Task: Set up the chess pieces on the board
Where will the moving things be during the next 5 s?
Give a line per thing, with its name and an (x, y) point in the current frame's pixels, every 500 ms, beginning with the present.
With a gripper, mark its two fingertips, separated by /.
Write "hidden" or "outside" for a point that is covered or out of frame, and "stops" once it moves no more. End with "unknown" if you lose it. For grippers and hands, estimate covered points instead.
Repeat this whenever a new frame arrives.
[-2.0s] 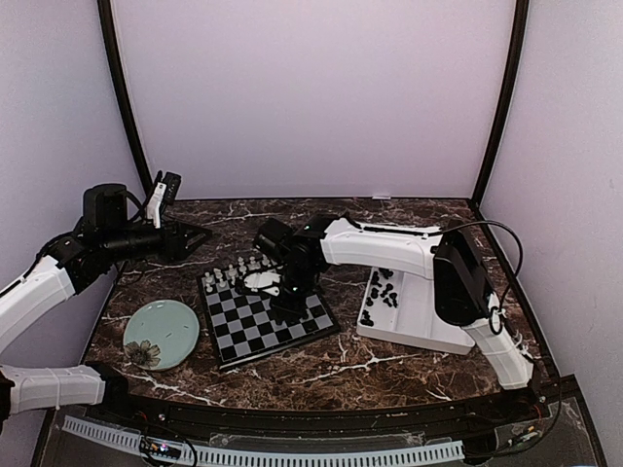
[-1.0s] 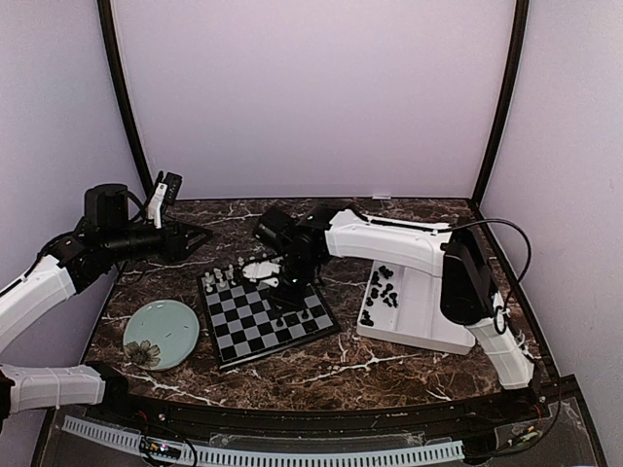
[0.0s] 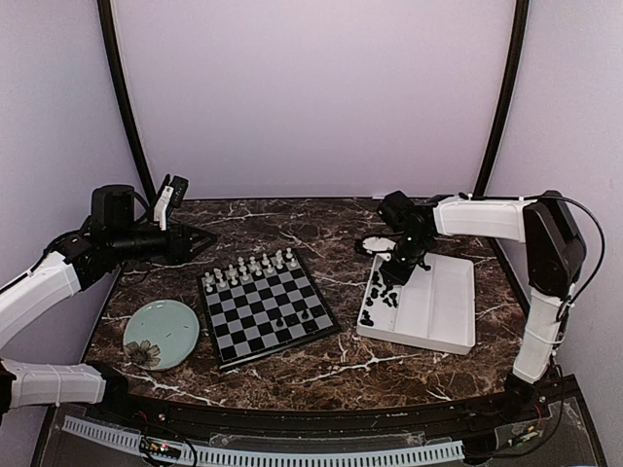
tall black chess piece: (386, 290) (386, 290) (386, 290) (386, 290) (386, 290) (386, 291) (386, 293) (390, 283) (394, 269) (390, 269) (385, 284)
robot's left gripper: (206, 234)/(216, 238) (207, 234)/(216, 238) (214, 237)/(223, 242) (216, 240)/(225, 246) (213, 237)/(222, 243) (213, 237)/(222, 242) (213, 237)/(223, 243) (214, 238)/(223, 244) (225, 242)/(235, 249) (314, 241)/(328, 248) (364, 255)/(376, 261)
robot's right gripper: (387, 283)/(390, 279) (393, 262)/(397, 258) (394, 282)/(398, 276) (387, 290)/(391, 282) (390, 286)/(391, 276) (391, 294)/(390, 282) (390, 295)/(390, 290) (390, 298)/(390, 293) (397, 277)/(398, 273) (393, 271)/(394, 269) (390, 269)/(391, 267)

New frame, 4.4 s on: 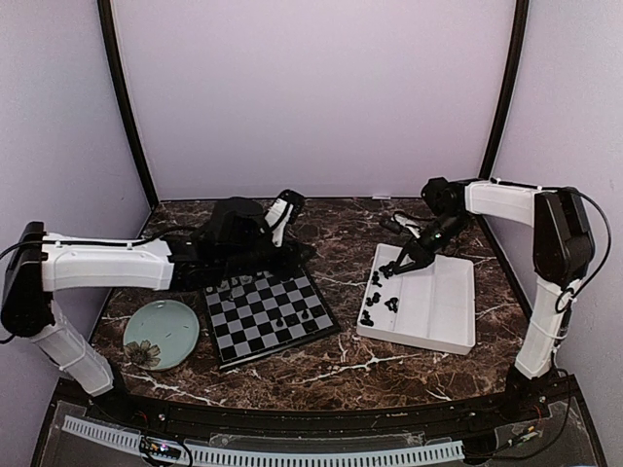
tall black chess piece: (391, 266) (386, 281) (383, 290) (382, 290) hidden hidden hidden hidden hidden hidden hidden
black chess piece: (369, 302) (378, 302) (383, 302) (382, 302) (379, 306) (379, 306) (379, 306) (379, 306) (378, 307) stops
robot's left gripper: (302, 244)/(315, 251) (364, 254)/(377, 260) (332, 273)/(344, 278) (311, 262)/(324, 267) stops
robot's right gripper: (394, 272)/(396, 270) (388, 268)/(390, 266) (393, 284)/(394, 275) (391, 289)/(387, 277) (385, 293)/(380, 281) (386, 291)/(383, 282) (389, 296)/(385, 287) (384, 297)/(379, 283) (382, 301)/(375, 287) (382, 302)/(375, 288) (379, 304)/(373, 292)

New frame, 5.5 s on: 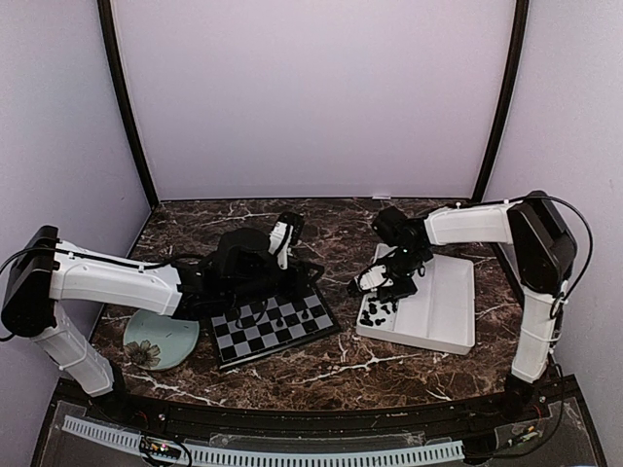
tall black chess piece: hidden (385, 252) (385, 252) (384, 255) (382, 255) (381, 256) (381, 256) (377, 260) (346, 274) (306, 301) (288, 324)
robot's left gripper: (310, 265)/(323, 270) (346, 264)/(358, 269) (370, 268)/(379, 268) (378, 257)/(387, 254) (378, 255)/(387, 252) (371, 253)/(382, 249) (376, 250)/(381, 248) (376, 250)/(379, 250) (345, 260)/(349, 261) (304, 291)/(307, 294) (286, 315)/(289, 319)
robot's right gripper: (384, 301)/(381, 295) (391, 262)/(391, 256) (389, 262)/(390, 257) (386, 264)/(386, 259) (387, 264)/(387, 258) (385, 265)/(385, 260) (385, 265)/(385, 260) (386, 269)/(387, 258) (408, 274)/(411, 262) (411, 279)/(415, 268) (412, 279)/(418, 267)

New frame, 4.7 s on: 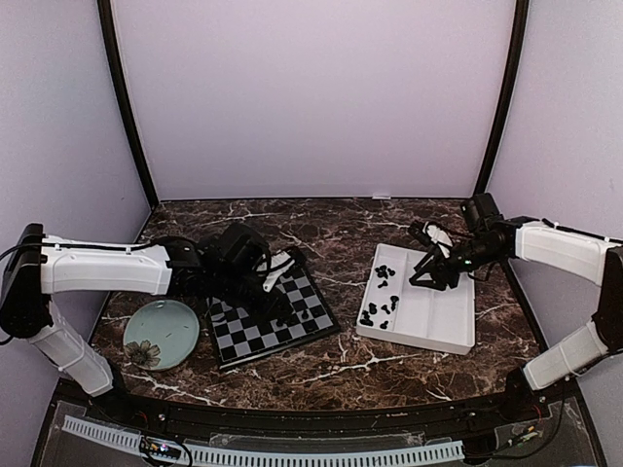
tall black chess piece: (292, 318) (284, 330) (284, 330) (281, 334) (272, 331) (281, 334) stops
robot's left gripper: (288, 308)/(291, 312) (288, 321)/(291, 324) (287, 321)/(290, 324) (278, 325)/(281, 328) (270, 322)/(274, 325) (279, 322)/(282, 325) (282, 323)/(285, 326) stops

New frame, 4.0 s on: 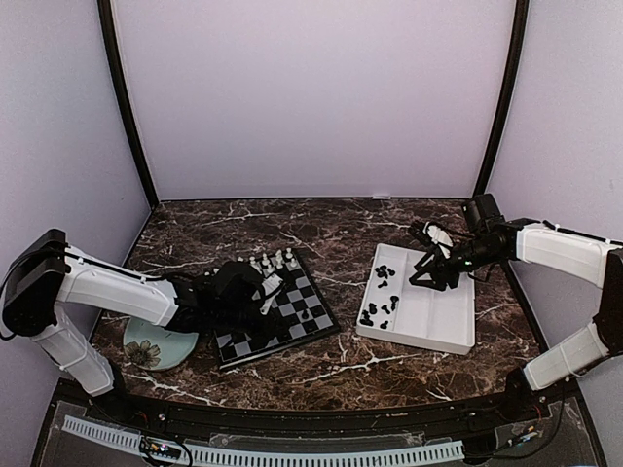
robot's left gripper: (285, 323)/(289, 326) (284, 323)/(288, 326) (284, 321)/(288, 324) (284, 322)/(288, 325) (280, 324)/(288, 330) (270, 293)/(285, 306) (265, 228)/(286, 237) (290, 240)/(306, 245) (293, 241)/(310, 244) (288, 242)/(305, 245) (286, 242)/(302, 246)
robot's right gripper: (412, 281)/(417, 268) (412, 281)/(417, 268) (412, 281)/(417, 268) (411, 281)/(417, 268) (411, 281)/(417, 268) (411, 280)/(417, 268) (409, 243)/(414, 231) (402, 272)/(407, 259) (388, 299)/(390, 285) (382, 305)/(383, 291) (382, 305)/(383, 292)

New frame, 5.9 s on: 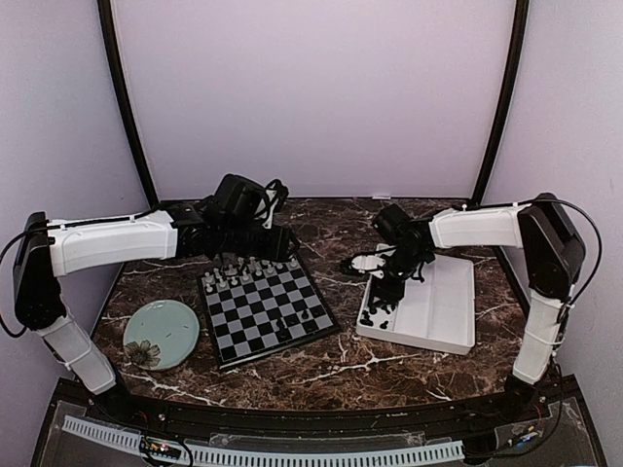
black chess piece: (373, 308) (375, 309) (377, 310) (377, 310) (376, 310) (376, 312) (377, 312) (376, 313) (376, 311) (377, 284) (375, 249)
robot's left gripper: (282, 243)/(298, 246) (281, 245)/(298, 248) (281, 245)/(298, 248) (283, 247)/(300, 251) (285, 249)/(301, 252) (299, 256)/(314, 258) (304, 254)/(318, 256) (302, 253)/(317, 255) (303, 253)/(318, 256) (320, 251)/(333, 250) (349, 253)/(359, 247)
robot's right gripper: (370, 306)/(373, 292) (370, 311)/(375, 298) (377, 315)/(381, 300) (381, 316)/(383, 305) (383, 314)/(384, 307) (385, 308)/(387, 302) (386, 315)/(386, 302) (383, 316)/(382, 303) (382, 316)/(381, 309) (385, 275)/(387, 269) (375, 252)/(377, 246)

